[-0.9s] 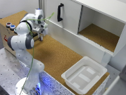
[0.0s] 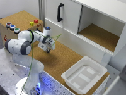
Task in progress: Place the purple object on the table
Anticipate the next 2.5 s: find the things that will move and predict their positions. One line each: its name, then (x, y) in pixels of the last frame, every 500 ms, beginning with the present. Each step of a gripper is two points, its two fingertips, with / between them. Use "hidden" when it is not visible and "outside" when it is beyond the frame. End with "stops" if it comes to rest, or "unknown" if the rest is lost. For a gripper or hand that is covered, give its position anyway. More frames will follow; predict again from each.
gripper: (49, 49)/(47, 47) (50, 48)/(48, 47) (51, 48)/(47, 45) (52, 48)/(46, 45) (52, 48)/(46, 45) (52, 47)/(47, 43)

